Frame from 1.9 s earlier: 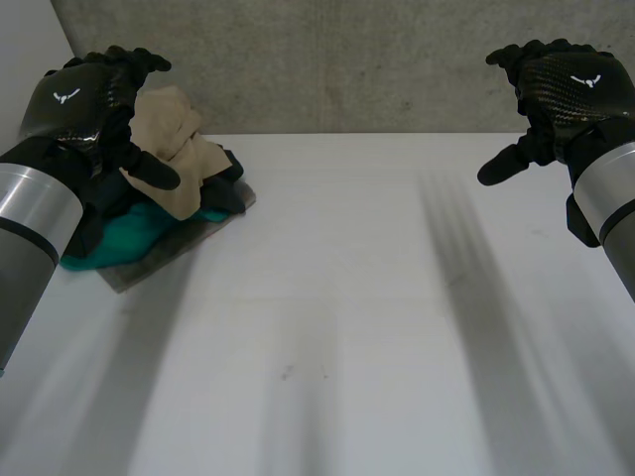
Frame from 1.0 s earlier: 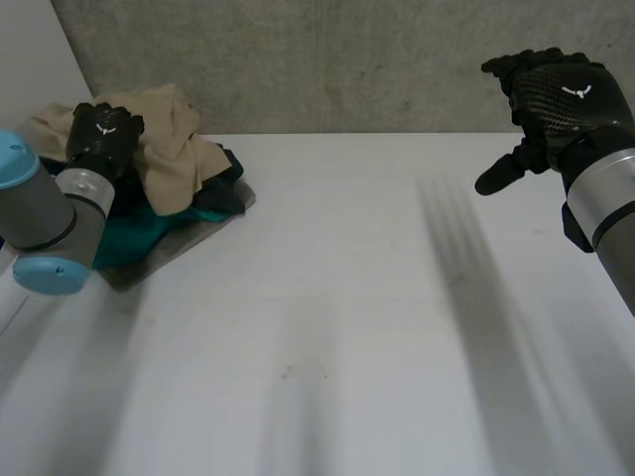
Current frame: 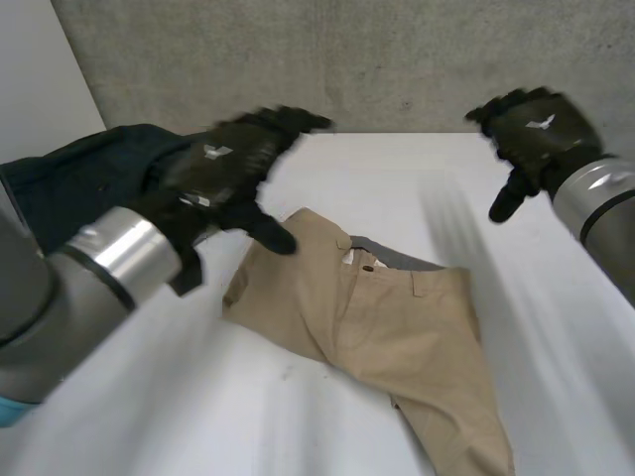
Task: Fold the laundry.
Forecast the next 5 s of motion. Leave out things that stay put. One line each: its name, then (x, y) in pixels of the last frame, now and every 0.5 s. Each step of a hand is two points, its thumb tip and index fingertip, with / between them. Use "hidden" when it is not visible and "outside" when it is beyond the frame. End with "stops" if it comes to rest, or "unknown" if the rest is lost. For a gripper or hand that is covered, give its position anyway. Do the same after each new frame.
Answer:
tan shorts: (382, 332) (382, 332) (382, 307) (389, 319) (396, 330) (384, 280) (368, 215) (383, 147) (361, 155) (339, 220) (339, 248)
left robot hand: (292, 248)/(329, 124) (178, 307)/(159, 218) (205, 273)/(210, 183) (240, 298)/(242, 226) (274, 323)/(274, 269) (251, 248)/(252, 198) (213, 147)/(216, 98) outside (213, 12)/(220, 0) (220, 126)/(232, 61) (233, 311)/(245, 227)
right robot hand: (493, 218)/(468, 117) (306, 291)/(243, 228) (332, 253)/(281, 210) (363, 263)/(315, 214) (393, 273)/(348, 217) (418, 196)/(380, 154) (442, 97)/(412, 74) outside (451, 79)/(440, 40) (467, 188)/(437, 123) (462, 288)/(423, 228)

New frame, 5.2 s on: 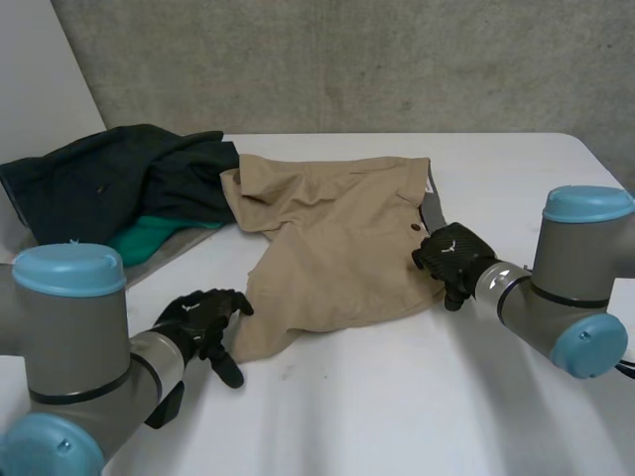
tan shorts: (339, 248) (343, 243) (355, 247) (360, 264) (364, 284) (367, 303) (364, 315) (362, 327) stops
left robot hand: (238, 384)/(249, 310) (256, 310)/(263, 286) (201, 200)/(210, 172) (194, 252)/(213, 214) (199, 343)/(231, 296) (208, 407)/(249, 354) (234, 361)/(267, 315) (259, 314)/(286, 276) (244, 300)/(266, 268) (217, 310)/(242, 262) (244, 304)/(266, 265)
right robot hand: (451, 306)/(416, 261) (476, 276)/(444, 238) (532, 221)/(501, 180) (540, 252)/(506, 211) (535, 304)/(498, 265) (530, 347)/(490, 309) (524, 356)/(482, 314) (518, 365)/(474, 320) (519, 366)/(475, 321) stops

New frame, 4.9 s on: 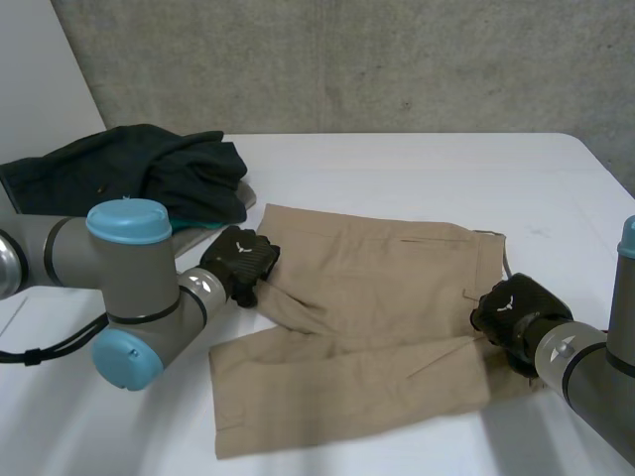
tan shorts: (362, 327) (362, 327) (364, 327) (365, 327) (387, 329) (387, 302) (383, 302) (358, 317) (343, 326) (344, 328) (343, 331)
left robot hand: (251, 303)/(273, 266) (215, 306)/(239, 261) (233, 368)/(257, 316) (250, 430)/(275, 372) (273, 315)/(305, 260) (285, 248)/(313, 166) (275, 289)/(305, 195) (238, 263)/(259, 161) (256, 248)/(273, 137) (303, 341)/(327, 244) (315, 331)/(356, 227)
right robot hand: (520, 370)/(476, 324) (520, 371)/(475, 324) (533, 378)/(485, 330) (546, 385)/(494, 335) (536, 337)/(491, 296) (501, 270)/(475, 185) (534, 332)/(513, 288) (402, 349)/(349, 275) (390, 284)/(353, 170) (421, 322)/(391, 237) (428, 329)/(399, 249)

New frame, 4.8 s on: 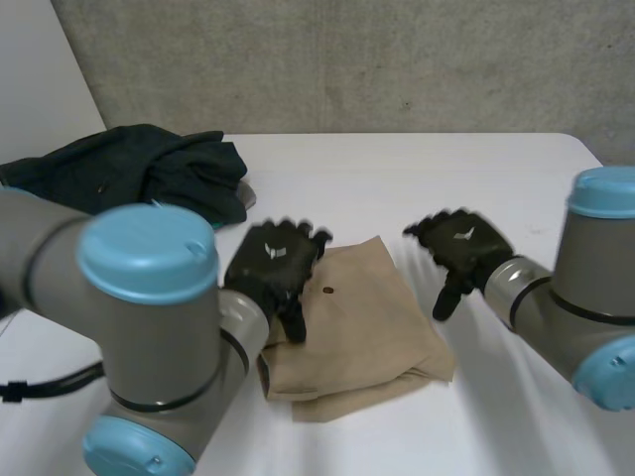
tan shorts: (345, 331) (340, 332) (339, 321) (467, 254) (598, 200) (601, 209) stops
dark navy shorts: (121, 190) (121, 190) (121, 190) (121, 190) (121, 190) (121, 190) (121, 190) (238, 129) (369, 292) (422, 357) (427, 332)
teal towel: (139, 230) (139, 230) (139, 230) hidden hidden hidden (139, 230) (223, 203) (298, 260) (327, 283) (327, 283)
left robot hand: (299, 338)/(327, 236) (338, 321)/(400, 214) (371, 306)/(458, 195) (375, 286)/(465, 167) (376, 262)/(467, 135) (340, 220)/(405, 90) (141, 174)/(155, 129) (226, 104)/(248, 55) (271, 188)/(305, 90) (220, 269)/(248, 184) (218, 278)/(248, 193)
right robot hand: (438, 316)/(405, 232) (413, 349)/(390, 274) (401, 345)/(388, 288) outside outside outside (516, 288)/(456, 203) (537, 290)/(484, 199) (531, 279)/(486, 180) (382, 355)/(323, 273) (407, 248)/(367, 205)

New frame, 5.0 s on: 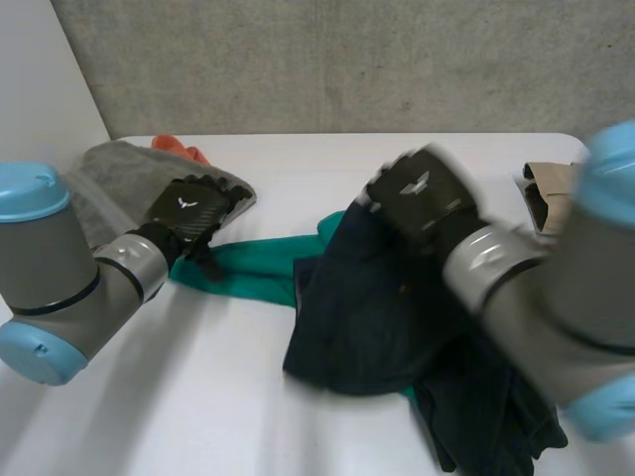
dark navy shorts: (427, 332) (521, 263) (524, 287) (526, 311) (527, 327) (523, 330) (519, 332) (473, 332) (451, 357) (446, 369) (452, 362)
teal towel: (327, 283) (332, 290) (336, 288) (340, 287) (291, 269) (164, 227) (62, 197) stops
left robot hand: (218, 278)/(248, 193) (289, 296)/(326, 216) (307, 306)/(342, 240) (325, 316)/(357, 263) (288, 288)/(309, 234) (167, 202)/(166, 126) (105, 148)/(96, 53) (263, 235)/(291, 146) (256, 309)/(286, 205) (267, 420)/(307, 319) (306, 402)/(338, 334)
right robot hand: (407, 248)/(367, 205) outside outside outside (605, 242)/(581, 198) (580, 252)/(553, 208) (554, 258)/(524, 215) (415, 253)/(371, 201) (492, 300)/(418, 210) (555, 359)/(485, 270) (564, 362)/(502, 279)

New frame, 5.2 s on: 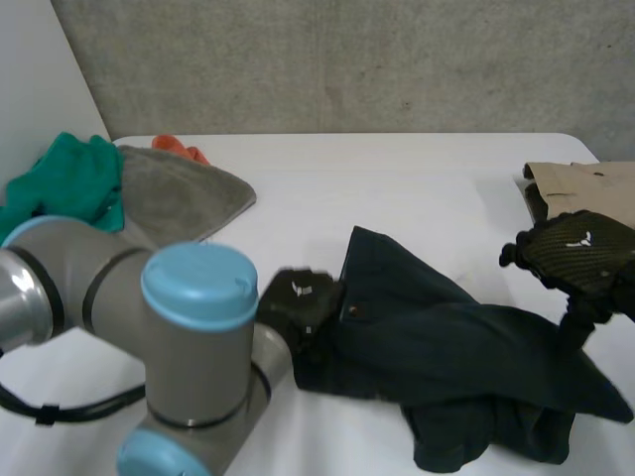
dark navy shorts: (456, 357) (412, 322) (189, 89) (248, 160) (307, 230) (361, 256) (408, 215) (474, 261) (461, 292) (387, 274) (329, 273)
left robot hand: (319, 352)/(339, 302) (241, 253)/(258, 213) (290, 40)/(303, 5) (288, 157)/(302, 112) (286, 275)/(302, 219) (285, 345)/(302, 283) outside (303, 263)/(327, 171) (294, 245)/(318, 169) (280, 216)/(301, 166) (278, 201)/(297, 171)
right robot hand: (566, 349)/(502, 261) (542, 330)/(488, 225) (541, 287)/(498, 174) (511, 313)/(474, 227) (482, 339)/(451, 280) (492, 284)/(463, 245) (562, 106)/(529, 77) (540, 91)/(510, 68) (503, 161)/(476, 132) (499, 214)/(470, 173) (474, 296)/(444, 256)

